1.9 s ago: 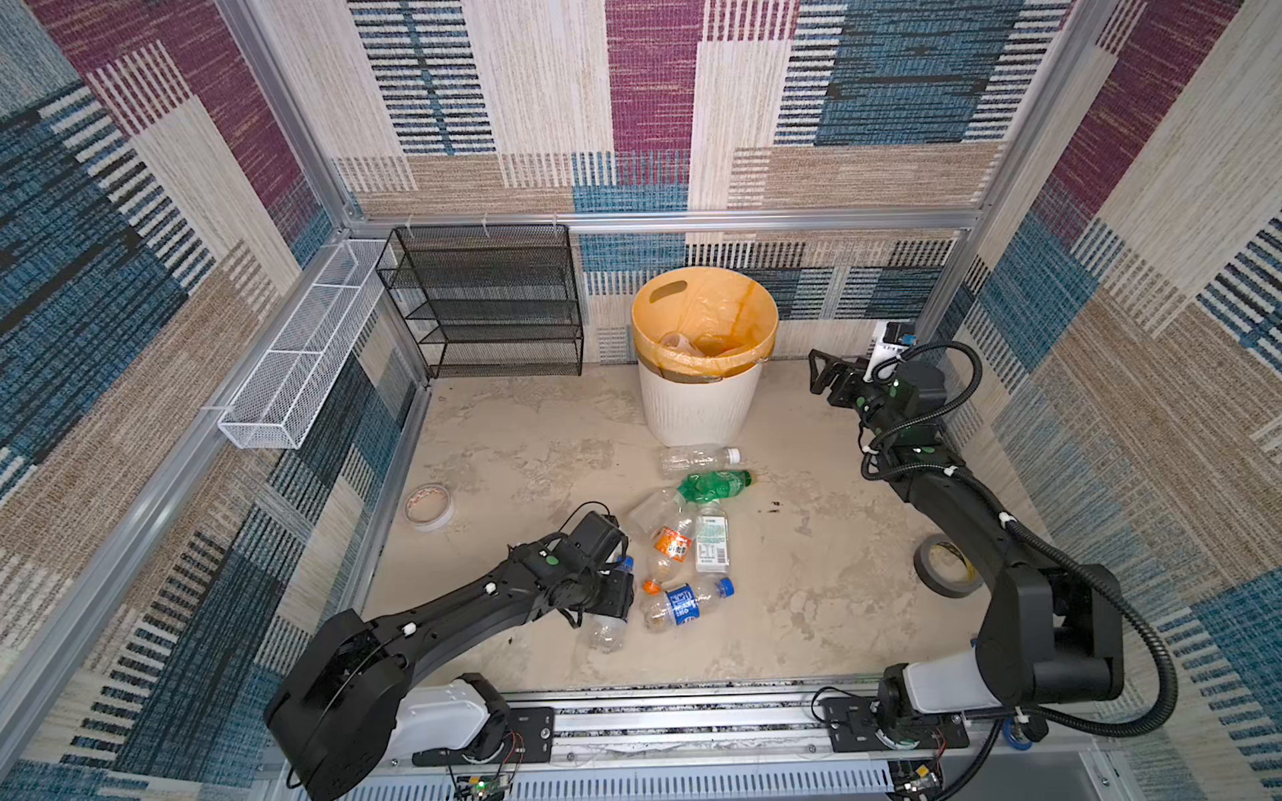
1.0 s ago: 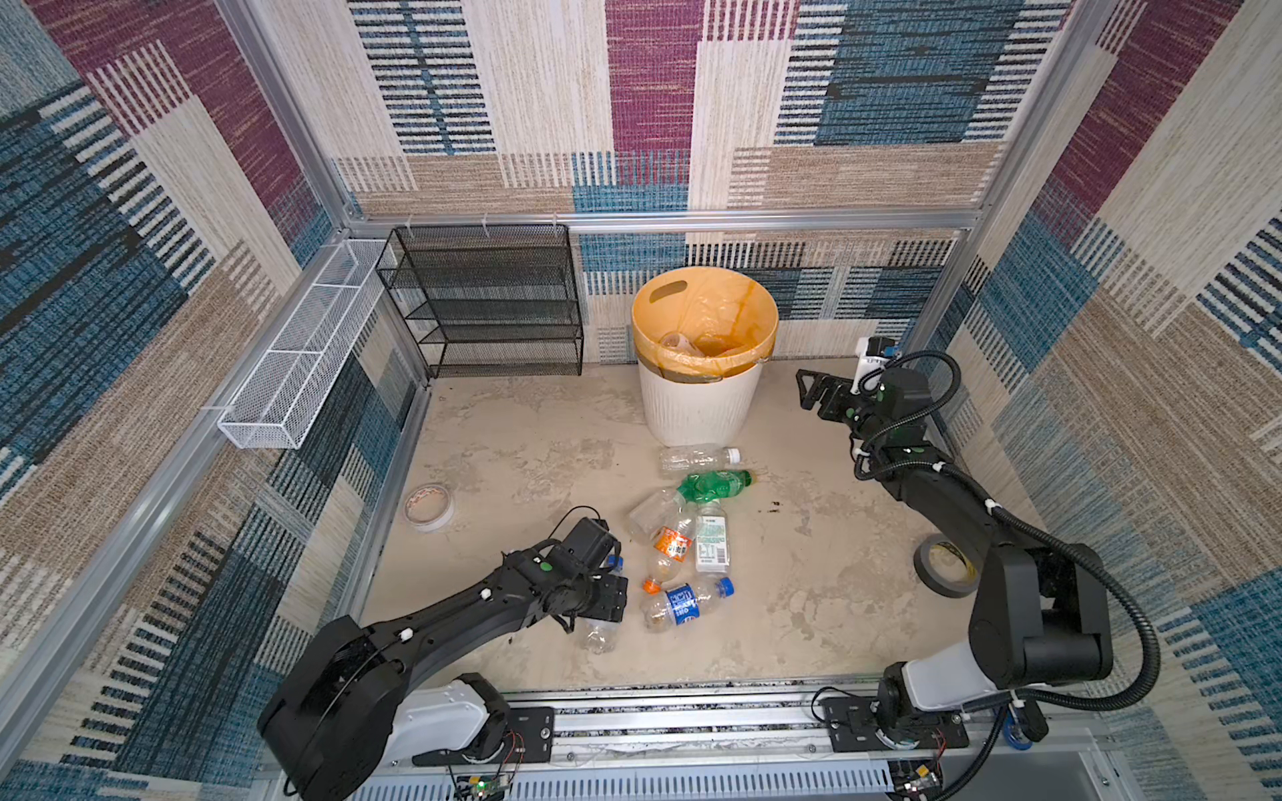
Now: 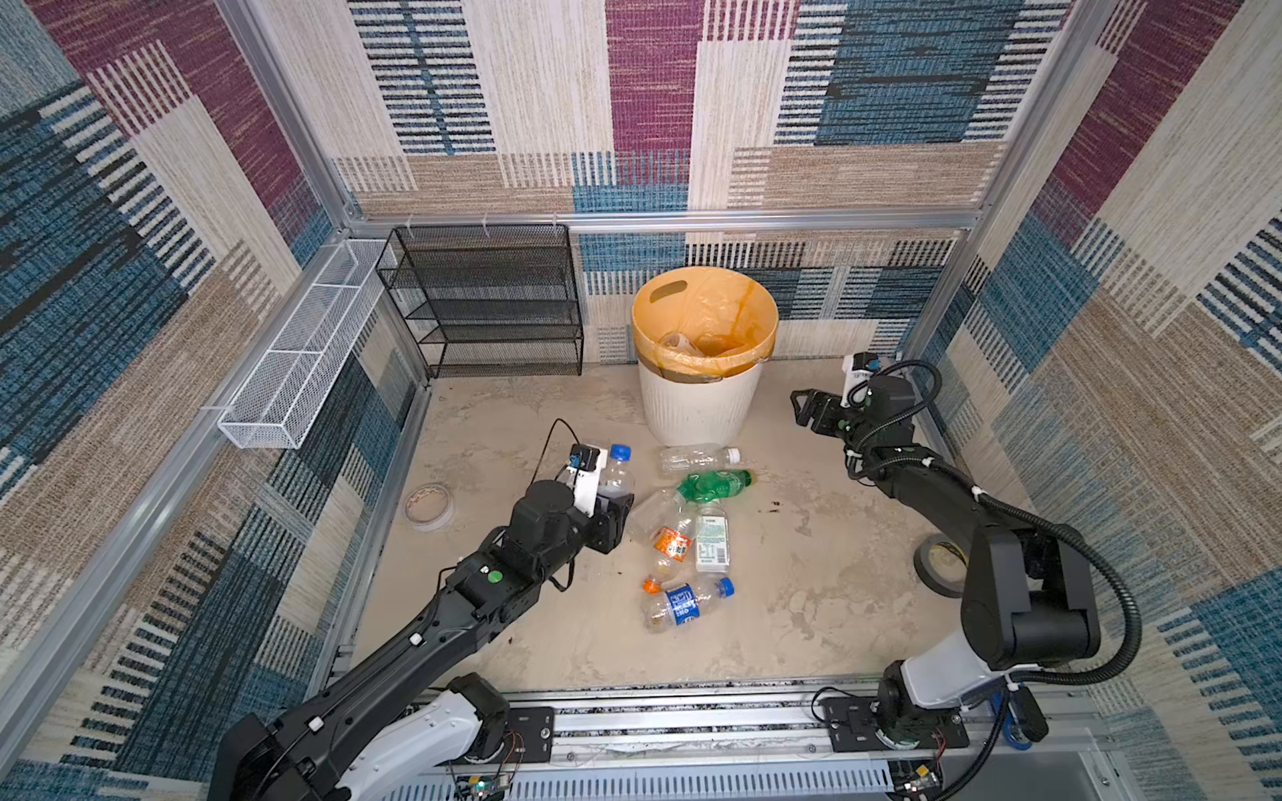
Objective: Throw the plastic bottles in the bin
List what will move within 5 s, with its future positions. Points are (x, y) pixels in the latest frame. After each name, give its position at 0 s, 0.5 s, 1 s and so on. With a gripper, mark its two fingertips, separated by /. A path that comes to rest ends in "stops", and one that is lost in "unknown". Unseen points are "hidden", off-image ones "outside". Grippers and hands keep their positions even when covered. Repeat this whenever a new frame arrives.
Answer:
small clear bottle with blue cap: (611, 491) (631, 344) (651, 247) (665, 328) hidden hidden hidden hidden hidden hidden hidden
left gripper: (611, 547)/(633, 499) (639, 392)/(664, 333) (663, 276)/(691, 211) (654, 321)/(678, 267) (599, 407)/(615, 361) (587, 456)/(599, 414) stops
right gripper: (791, 392)/(797, 425) (786, 407)/(793, 439) (780, 418)/(788, 450) (773, 421)/(783, 453) (756, 453)/(766, 485) (746, 473)/(757, 507) (746, 501)/(763, 534) (742, 520)/(761, 550) (729, 509)/(739, 535) (717, 505)/(729, 531) (717, 501)/(731, 529)

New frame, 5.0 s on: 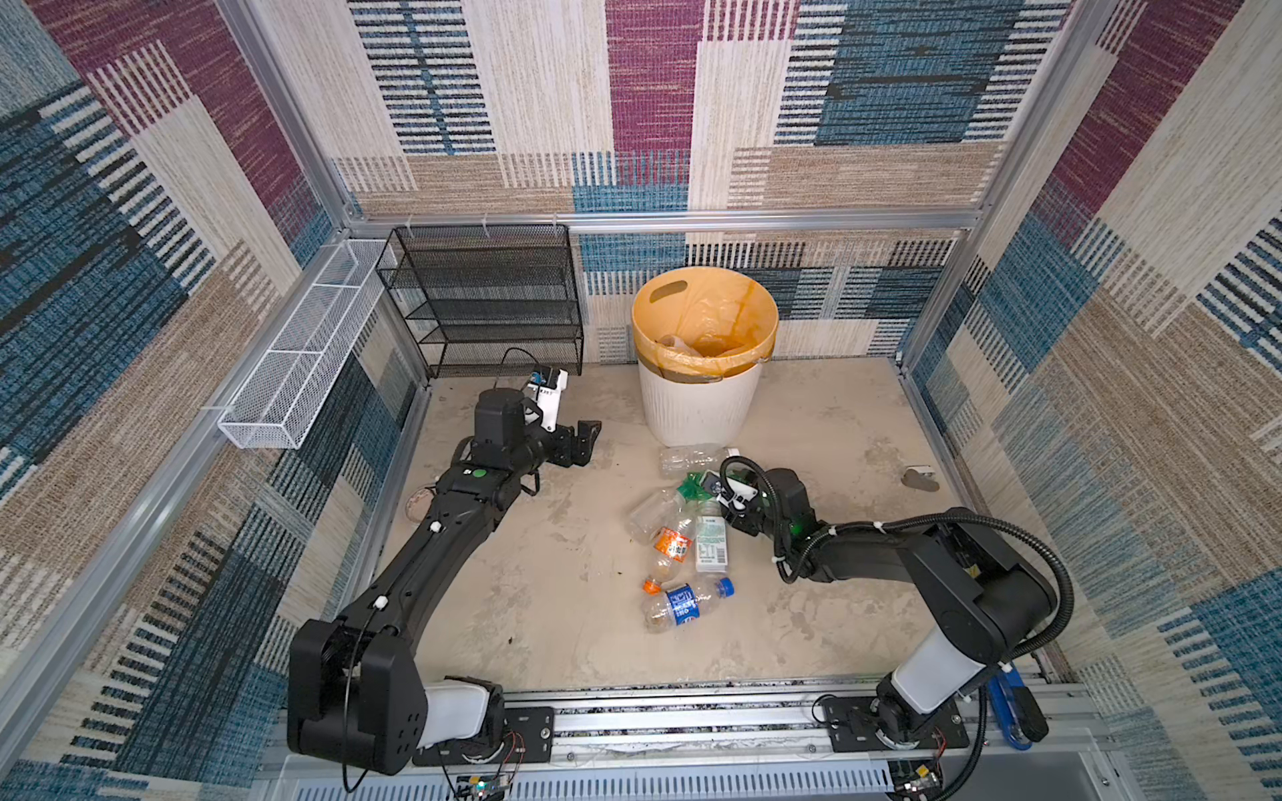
green plastic bottle: (709, 485) (702, 486) (699, 487) (699, 489) (699, 489) (699, 484) (728, 452) (764, 413) (811, 372) (901, 352) (787, 327)
bottle with blue label and cap: (687, 603) (687, 603) (687, 603) (687, 603) (687, 603) (687, 603) (690, 610) (693, 619) (696, 628) (699, 637) (707, 656)
left gripper: (589, 463)/(601, 421) (589, 463)/(602, 421) (589, 463)/(603, 421) (589, 463)/(603, 421) (590, 464)/(605, 422) (591, 466)/(607, 424) (597, 470)/(616, 428) (605, 474)/(628, 433) (615, 487)/(644, 447) (624, 523)/(657, 482) (631, 552)/(665, 510)
right gripper: (717, 501)/(731, 529) (713, 498)/(730, 529) (711, 489)/(728, 520) (712, 481)/(728, 512) (712, 479)/(728, 511) (713, 482)/(730, 515) (737, 459)/(752, 496) (767, 429)/(778, 470) (806, 392)/(824, 423) (879, 366)/(926, 380) (817, 294)/(845, 334)

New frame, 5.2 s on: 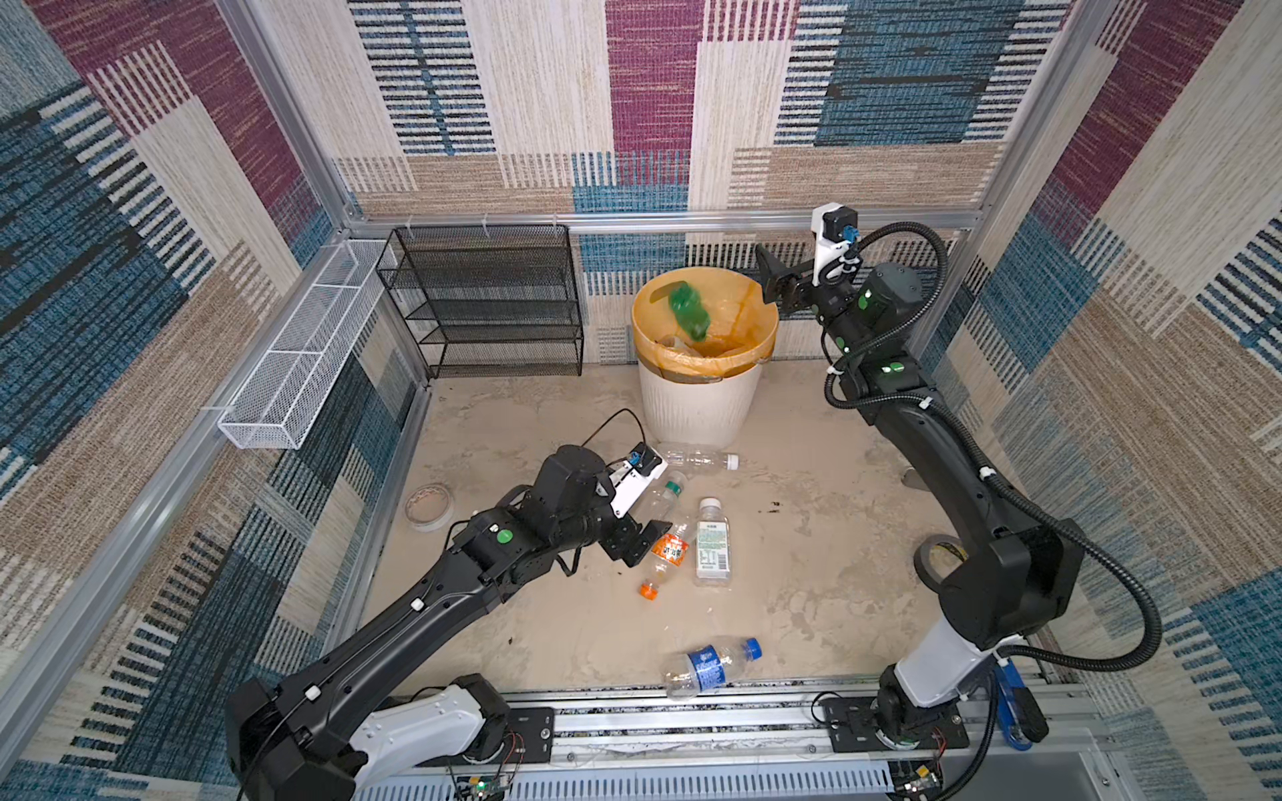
green plastic bottle: (687, 310) (702, 337) stops
bottle with blue label and cap: (711, 667) (724, 705) (727, 710) (726, 707) (722, 696) (721, 675) (686, 562) (642, 427) (623, 338) (674, 330) hidden
left gripper: (635, 565)/(671, 523) (673, 680)/(718, 661) (702, 737)/(750, 721) (715, 737)/(760, 721) (717, 720)/(760, 704) (716, 696)/(756, 675) (680, 596)/(717, 562) (636, 478)/(668, 428) (613, 404)/(652, 347) (669, 324)/(703, 273) (641, 342)/(669, 292)
right gripper: (757, 246)/(767, 300) (799, 305)/(806, 357) (823, 340)/(826, 397) (842, 361)/(842, 422) (842, 371)/(842, 431) (833, 379)/(835, 436) (820, 386)/(820, 435) (805, 394)/(804, 433) (796, 396)/(796, 434) (790, 393)/(792, 431) (770, 407)/(775, 442)

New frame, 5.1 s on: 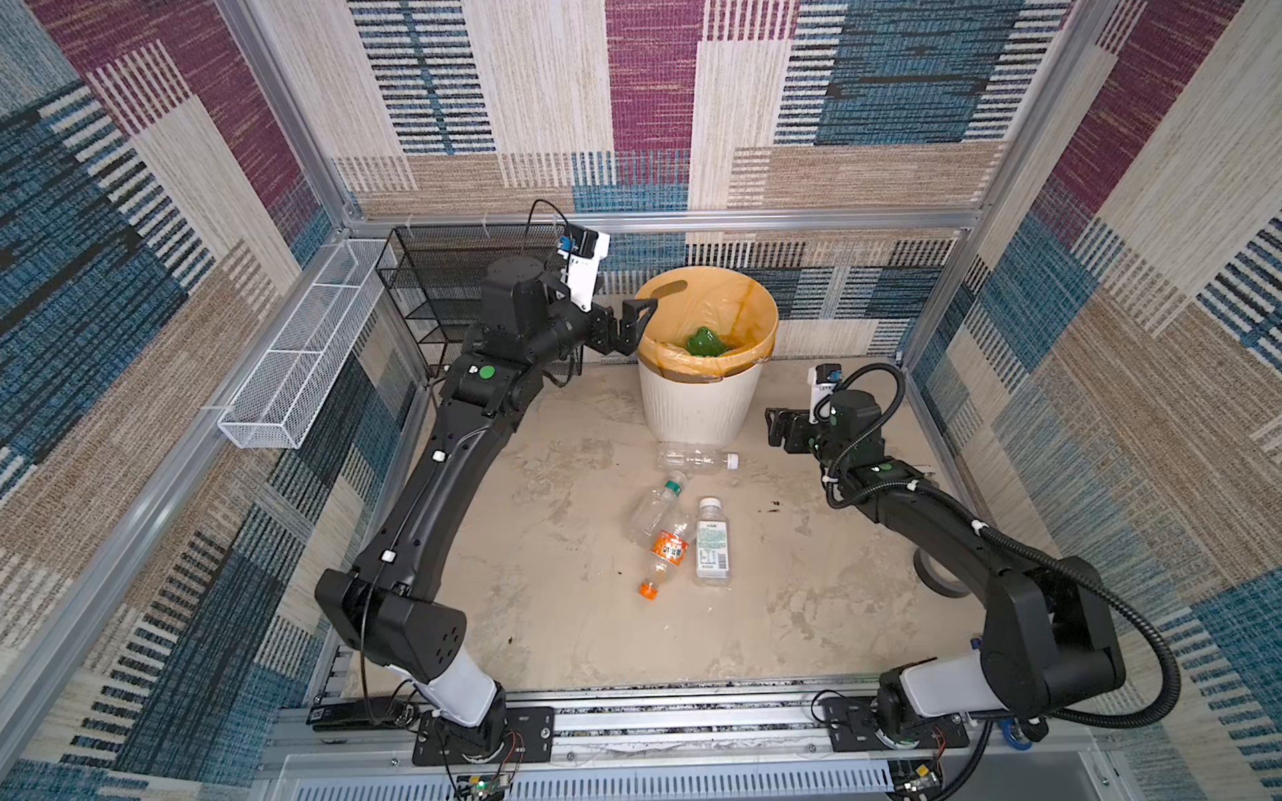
bottle with white label and cap: (711, 541) (711, 541) (711, 541) (716, 540) (728, 539) (741, 534) (757, 521) (796, 440) (853, 342) (835, 255) (741, 308)
bottle with orange label and cap: (665, 555) (665, 555) (665, 555) (668, 554) (676, 553) (685, 554) (695, 559) (708, 564) (723, 570) (743, 577) (772, 589)
left gripper: (631, 350)/(657, 300) (606, 391)/(626, 344) (580, 432)/(595, 388) (565, 457)/(577, 415) (565, 457)/(577, 416) (565, 457)/(577, 417) (567, 459)/(579, 417) (573, 461)/(587, 420) (591, 474)/(612, 430) (640, 504)/(672, 462) (717, 543)/(747, 510)
right gripper: (765, 411)/(771, 445) (741, 449)/(748, 484) (716, 488)/(725, 523) (704, 512)/(712, 548) (710, 516)/(715, 552) (720, 513)/(723, 550) (737, 501)/(739, 537) (776, 436)/(774, 474) (824, 345)/(816, 401) (823, 256)/(815, 320) (842, 284)/(831, 339)

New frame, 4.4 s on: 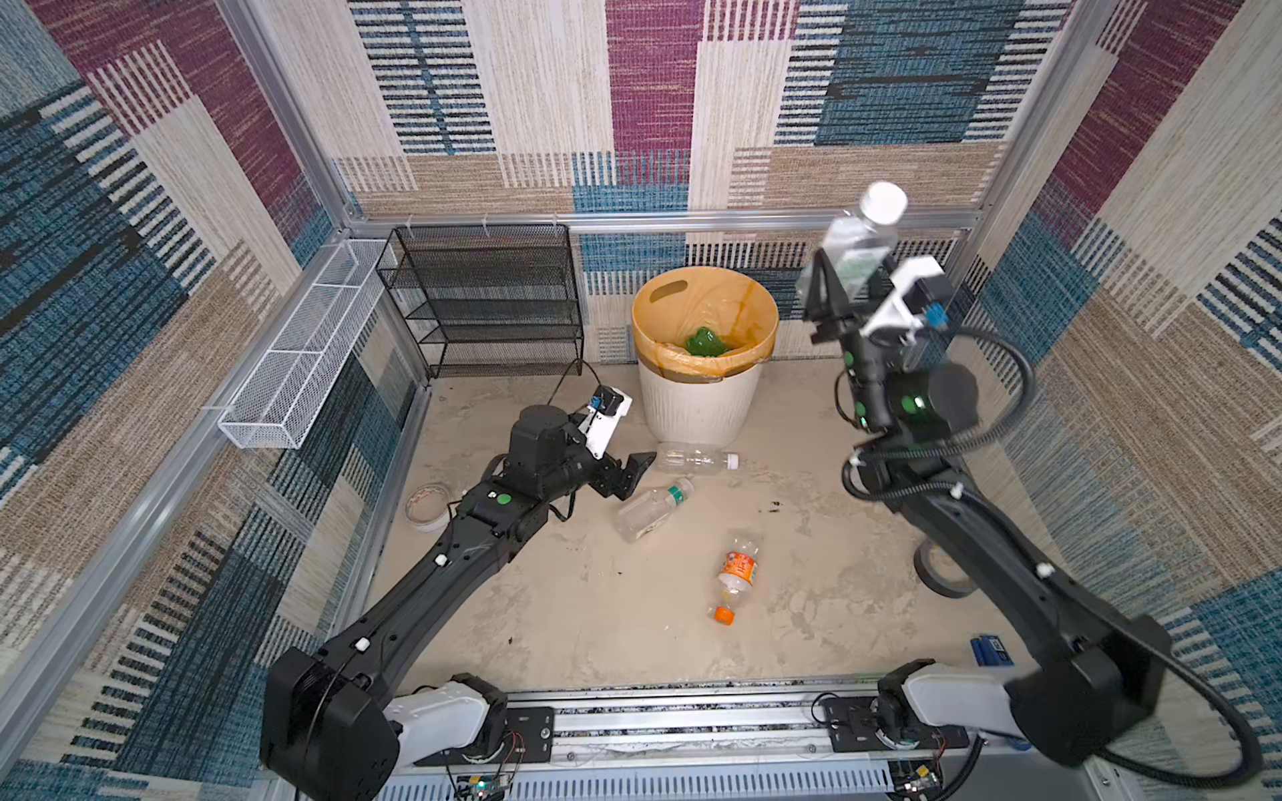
bottle with white label and cap: (853, 244) (760, 298) (685, 340) stops
bottle with orange label and cap: (737, 575) (766, 587) (796, 594) (831, 582) (831, 568) (831, 567) (830, 568) (805, 568) (783, 582) (766, 590) (759, 588)
left gripper: (625, 497)/(657, 453) (702, 536)/(732, 500) (769, 577)/(797, 549) (797, 627)/(825, 601) (752, 581)/(777, 551) (657, 488)/(675, 451) (615, 472)/(631, 437) (642, 491)/(659, 458) (705, 552)/(720, 527) (740, 586)/(762, 572) (732, 581)/(773, 580)
right gripper: (819, 250)/(811, 316) (838, 278)/(828, 335) (857, 305)/(845, 355) (878, 327)/(862, 379) (868, 374)/(855, 416) (865, 465)/(847, 495) (839, 507)/(822, 535) (807, 502)/(791, 530) (803, 511)/(789, 539) (804, 515)/(794, 542) (811, 510)/(811, 537)

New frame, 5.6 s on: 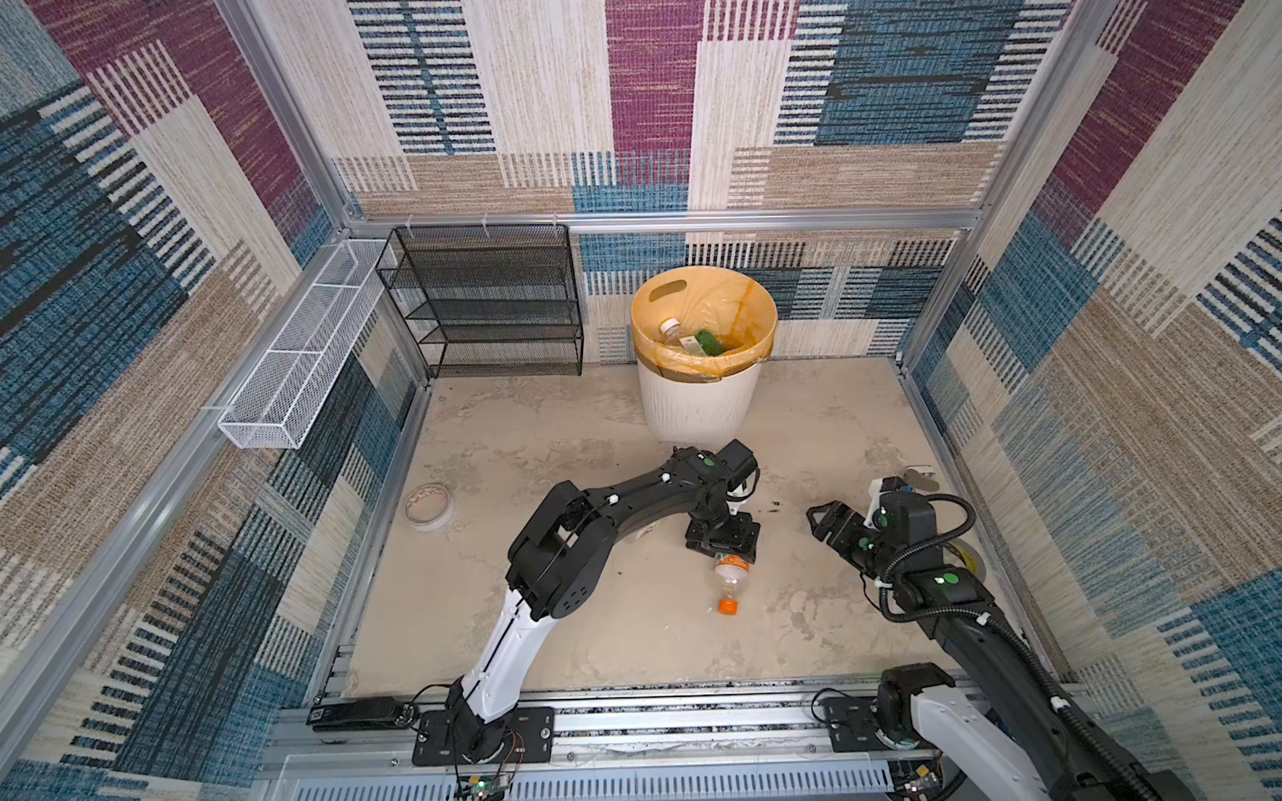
bottle with orange label and cap: (731, 571) (706, 559) (690, 555) (676, 538) (658, 464) (633, 367) (661, 360) (689, 353) (713, 346) stops
left gripper: (711, 555)/(755, 561) (688, 546)/(728, 559) (674, 543)/(712, 559) (664, 529)/(697, 544) (649, 479)/(681, 469) (616, 424)/(655, 365) (597, 435)/(626, 382) (578, 447)/(596, 399) (563, 457)/(573, 415) stops
right gripper: (807, 511)/(813, 535) (810, 502)/(813, 526) (811, 489)/(813, 514) (805, 480)/(807, 504) (796, 455)/(798, 480) (785, 437)/(787, 465) (765, 443)/(770, 471) (745, 448)/(752, 477) (725, 453)/(736, 482) (705, 459)/(710, 487) (685, 471)/(671, 499)

